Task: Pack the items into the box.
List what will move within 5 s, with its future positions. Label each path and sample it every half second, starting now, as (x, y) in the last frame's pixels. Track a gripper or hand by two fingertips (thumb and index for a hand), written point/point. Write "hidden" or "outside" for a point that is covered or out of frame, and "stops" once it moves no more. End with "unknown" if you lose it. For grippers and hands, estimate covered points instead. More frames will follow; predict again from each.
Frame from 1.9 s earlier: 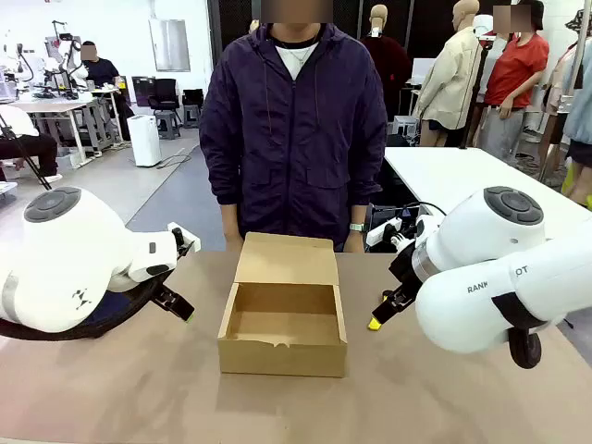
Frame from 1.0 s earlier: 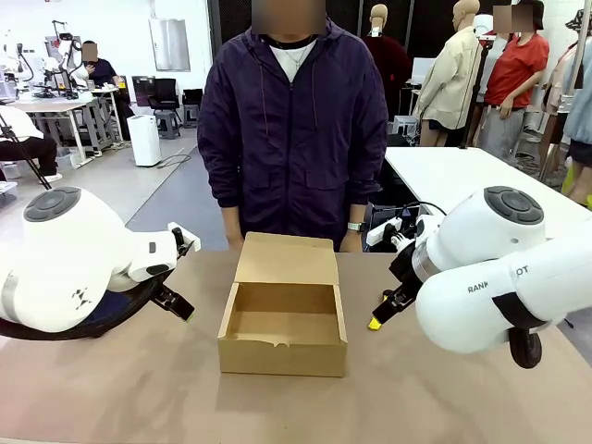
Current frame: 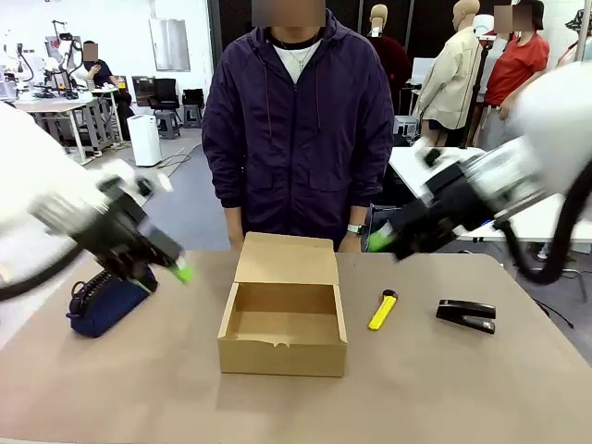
hand on the left: (243, 259)/(237, 270) (233, 226)/(224, 235) (222, 193)/(212, 199) (175, 228)/(139, 241) (171, 231)/(136, 245) (175, 233)/(142, 247) (207, 239)/(183, 253) (238, 246)/(224, 259) (264, 251)/(258, 263) (268, 245)/(264, 259) (266, 245)/(263, 258)
hand on the right: (339, 262)/(345, 273) (343, 261)/(349, 272) (347, 259)/(353, 271) (352, 258)/(358, 270) (340, 253)/(347, 264) (338, 256)/(344, 268) (345, 258)/(350, 270) (352, 260)/(356, 272) (356, 260)/(360, 272) (345, 253)/(351, 260) (340, 251)/(346, 259)
robot's left gripper: (193, 284)/(159, 290) outside outside outside outside (55, 215)/(18, 249) (110, 241)/(64, 252) (112, 247)/(68, 255) (110, 255)/(80, 244) (123, 260)/(94, 250) (124, 268)/(95, 259)
robot's right gripper: (392, 262)/(369, 250) (548, 236)/(546, 191) outside outside stops

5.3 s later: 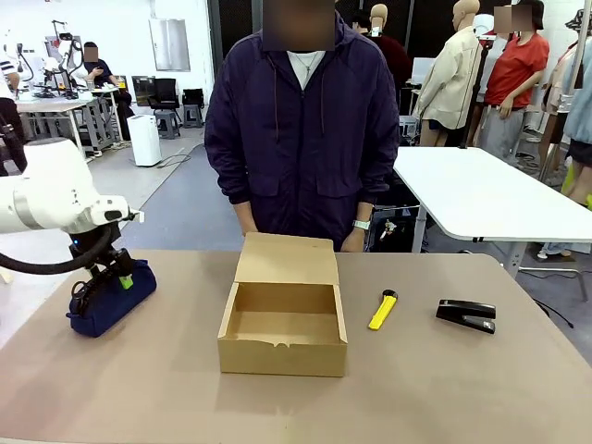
navy blue pencil case: (113, 297) (113, 297) (112, 296) (110, 295) (103, 280) (74, 248) (58, 237) (99, 233) (179, 229) (279, 239) (282, 238)
hand on the left: (258, 248)/(255, 261) (256, 251)/(253, 264) (251, 255)/(247, 268) (245, 260)/(240, 272) stops
robot's left gripper: (126, 286)/(97, 278) (130, 299)/(104, 290) (122, 299)/(108, 293) (114, 295)/(111, 293) (115, 292)/(111, 292) (74, 230)/(68, 231) (68, 236)/(62, 237) (71, 234)/(65, 235) (215, 218)/(209, 220) (287, 234)/(282, 234) (286, 231)/(280, 231)

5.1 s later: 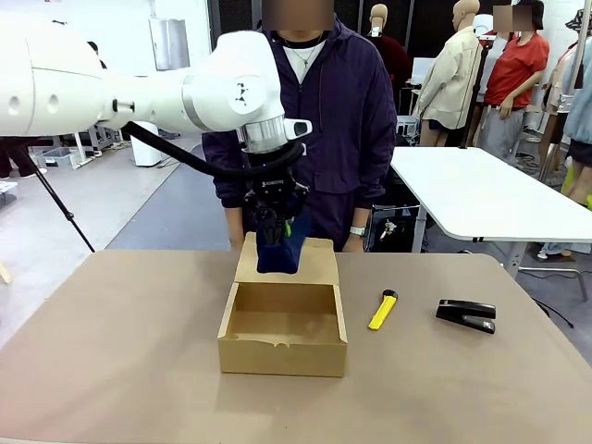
navy blue pencil case: (282, 238) (283, 255) (280, 263) (283, 278) (285, 300) (287, 322) (289, 328) stops
robot's left gripper: (291, 234)/(286, 234) (290, 255)/(287, 253) (292, 266)/(292, 263) (297, 277)/(297, 274) (295, 307)/(296, 303) (292, 334)/(293, 331) (296, 332)/(297, 323) (298, 303)/(300, 284) (237, 230)/(228, 224) (35, 243)/(34, 269) (26, 253)/(25, 281)

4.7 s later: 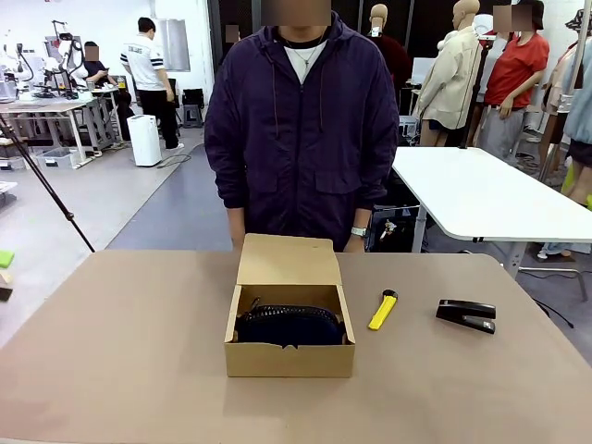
hand on the left: (246, 258)/(240, 269) (246, 257)/(241, 268) (248, 255)/(243, 266) (251, 253)/(246, 264) (240, 255)/(234, 267) (230, 257)/(223, 269) (231, 258)/(224, 270) (238, 257)/(232, 268) (245, 256)/(239, 267) stops
hand on the right: (343, 262)/(349, 273) (343, 261)/(349, 272) (322, 225)/(327, 234) (350, 247)/(369, 268) (357, 257)/(383, 283) (352, 256)/(379, 280) (351, 256)/(374, 277) (347, 256)/(361, 272) (344, 257)/(351, 269) stops
robot's left gripper: (11, 263)/(10, 295) (29, 249)/(27, 276) stops
robot's right gripper: outside outside outside outside outside (543, 270)/(515, 233) (457, 285)/(412, 273) (466, 280)/(423, 265) (401, 296)/(361, 302) (400, 291)/(361, 298) (420, 308)/(379, 309)

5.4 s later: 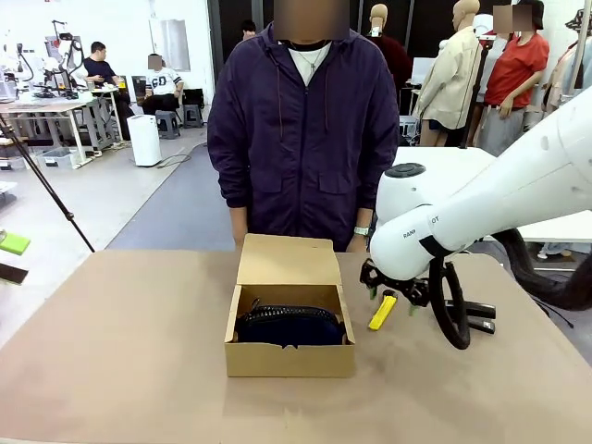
yellow utility knife: (383, 310) (383, 310) (383, 310) (383, 310) (383, 307) (383, 301) (384, 294) (395, 268) (401, 256) (341, 237) (287, 257)
robot's right gripper: (409, 312)/(374, 295) (402, 309)/(368, 292) (402, 314)/(366, 303) (400, 313)/(365, 303) (394, 315)/(368, 307) (385, 313)/(375, 310) (386, 311)/(376, 308) (402, 261)/(391, 259) (406, 261)/(394, 260) (350, 235)/(340, 236) (281, 258)/(277, 263)

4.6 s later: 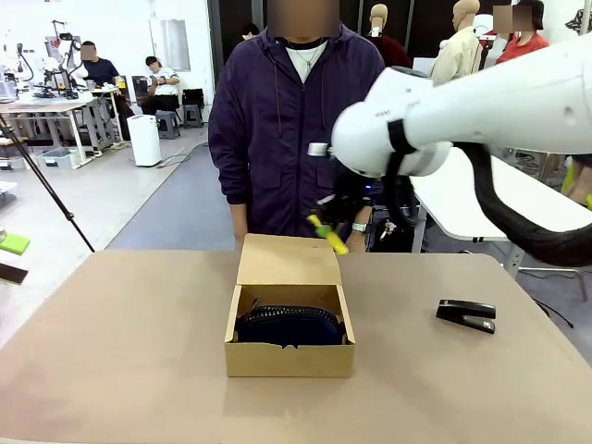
yellow utility knife: (326, 232) (278, 264) (294, 279) (296, 286) (294, 298) hidden hidden hidden hidden hidden hidden
hand on the right: (344, 258)/(350, 269) (344, 259)/(350, 270) (346, 260)/(352, 271) (348, 261)/(353, 272) (349, 262)/(355, 273) (350, 263)/(355, 274) (349, 263)/(355, 274) (348, 262)/(354, 274) (348, 262)/(353, 273) (350, 253)/(354, 264) (360, 220)/(357, 232)
robot's right gripper: (329, 232)/(320, 234) (282, 268)/(279, 273) (299, 282)/(299, 287) (298, 287)/(297, 293) (296, 300)/(294, 307) (300, 292)/(296, 308) (318, 252)/(304, 267) (423, 220)/(407, 205) (514, 278)/(492, 245) (523, 287)/(502, 252) (521, 288)/(499, 253)

